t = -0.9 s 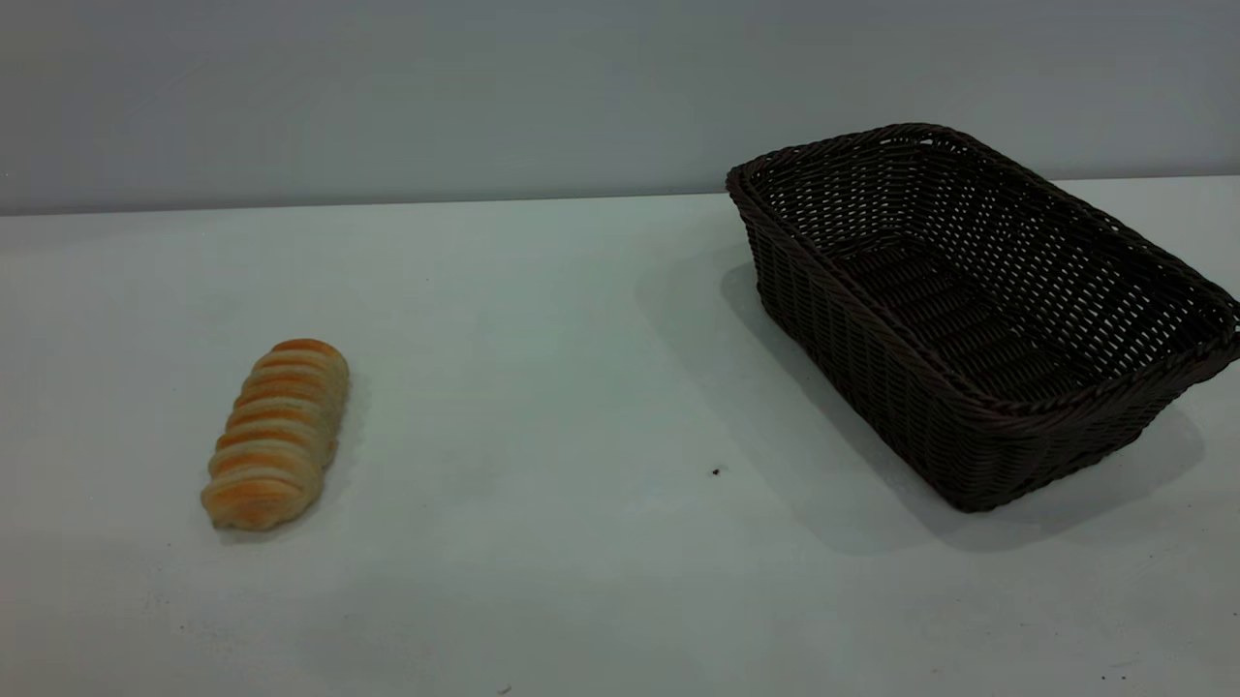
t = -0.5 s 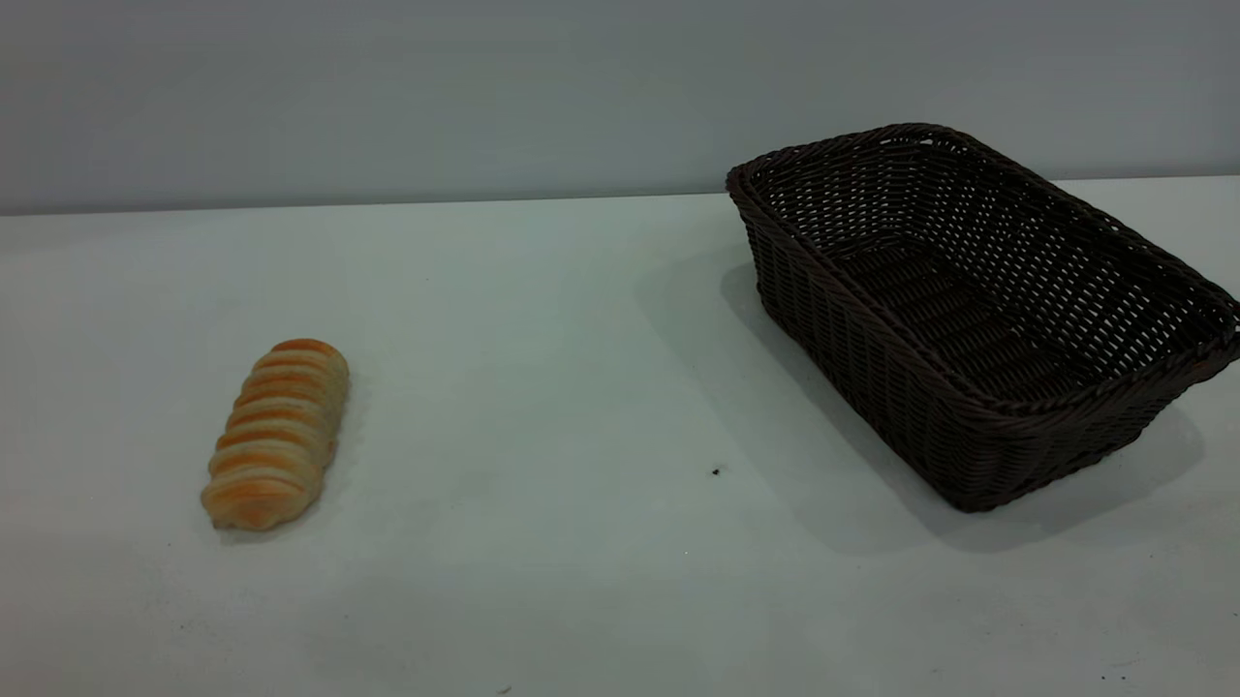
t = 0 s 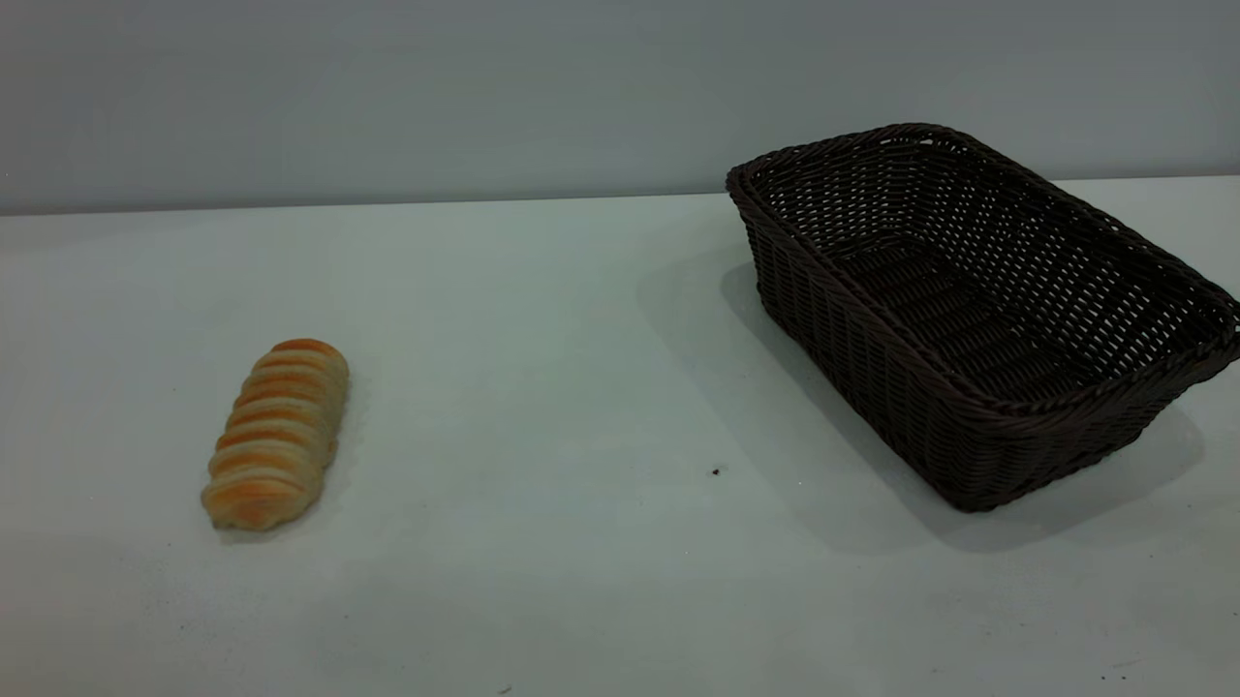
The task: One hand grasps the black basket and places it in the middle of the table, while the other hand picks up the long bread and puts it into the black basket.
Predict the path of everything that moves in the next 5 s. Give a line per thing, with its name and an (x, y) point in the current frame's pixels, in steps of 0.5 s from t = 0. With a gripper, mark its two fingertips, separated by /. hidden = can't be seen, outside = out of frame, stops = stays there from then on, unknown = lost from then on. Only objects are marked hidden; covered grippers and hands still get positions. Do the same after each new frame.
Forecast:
black wicker basket: (976, 310) (976, 310) (976, 310) (976, 310) (975, 310) (970, 310) (864, 296) (752, 330) (714, 358) stops
robot's left gripper: outside outside outside outside outside outside outside outside outside (70, 336)/(163, 337) (229, 437)/(303, 443)
robot's right gripper: outside outside outside outside (1088, 345)/(1173, 413) (1084, 416)/(1114, 451) (1043, 333)/(1055, 343) (944, 331)/(956, 335) (911, 319)/(949, 326) outside outside

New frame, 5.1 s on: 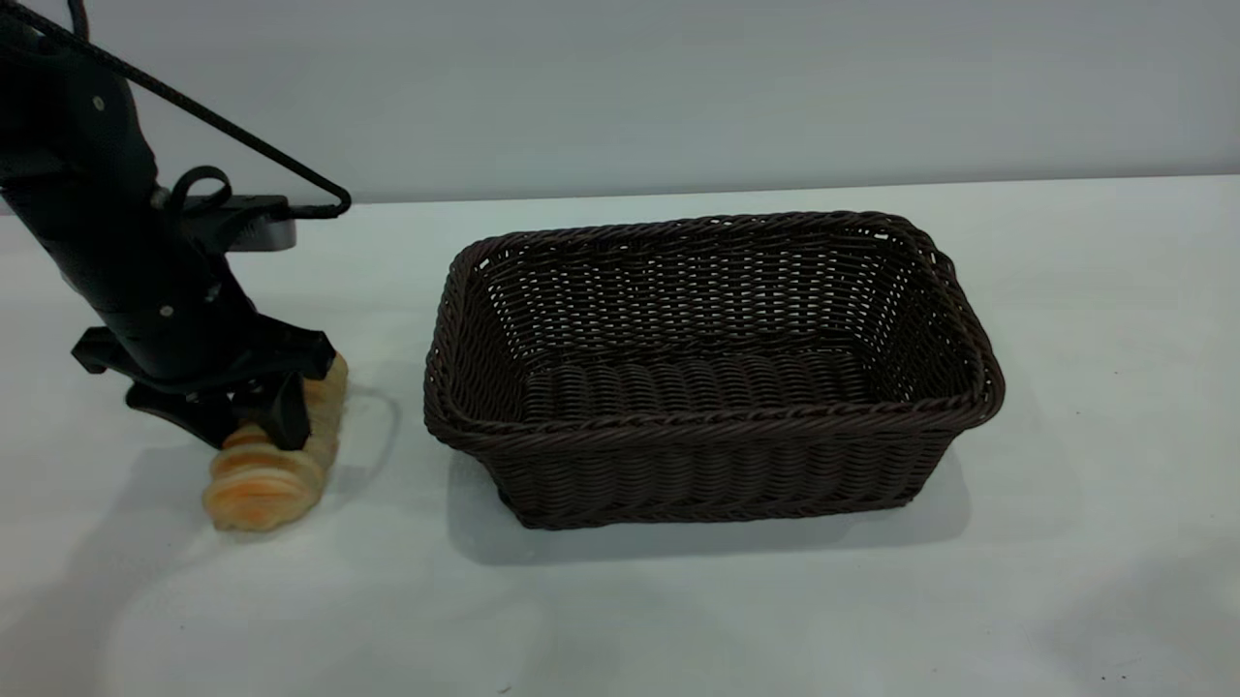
long ridged bread: (277, 434) (269, 235) (451, 222) (659, 322) (648, 362) (643, 381) stops
robot's left gripper: (235, 441)/(299, 445) (238, 311)/(250, 312) (498, 151)/(509, 153) (630, 351)/(664, 366) (489, 82)/(573, 136) outside outside outside outside outside outside

